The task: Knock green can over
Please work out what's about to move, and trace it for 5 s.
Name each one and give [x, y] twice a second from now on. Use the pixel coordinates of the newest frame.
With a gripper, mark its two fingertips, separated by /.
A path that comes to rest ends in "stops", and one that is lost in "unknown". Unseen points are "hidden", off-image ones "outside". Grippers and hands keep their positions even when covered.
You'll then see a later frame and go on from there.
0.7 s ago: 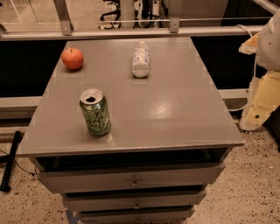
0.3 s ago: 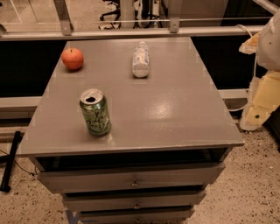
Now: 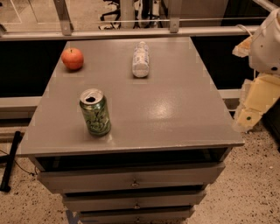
green soda can: [95, 112] [95, 112] [95, 112] [95, 112] [95, 112] [95, 112] [95, 112] [95, 112] [97, 111] [102, 105] [110, 92]
robot gripper with yellow fingers: [238, 129]/[233, 53] [209, 134]/[209, 65] [188, 136]/[191, 70] [171, 137]/[176, 72] [154, 138]/[162, 74] [122, 140]/[132, 79] [101, 140]/[111, 84] [86, 140]/[95, 91] [83, 132]/[90, 98] [88, 119]/[93, 98] [99, 106]/[103, 87]

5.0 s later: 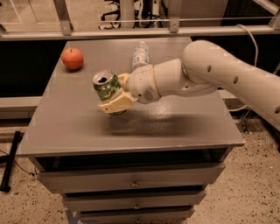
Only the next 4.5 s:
green soda can: [110, 92] [108, 95] [106, 98] [105, 101] [108, 104] [109, 103] stops
robot gripper with yellow fingers: [99, 106]/[103, 87] [103, 111]/[103, 91] [106, 115]/[104, 95] [109, 118]/[105, 98] [112, 119]/[108, 100] [115, 121]/[108, 96] [120, 126]/[107, 85] [130, 126]/[117, 82] [140, 125]/[128, 78] [147, 125]/[135, 76]

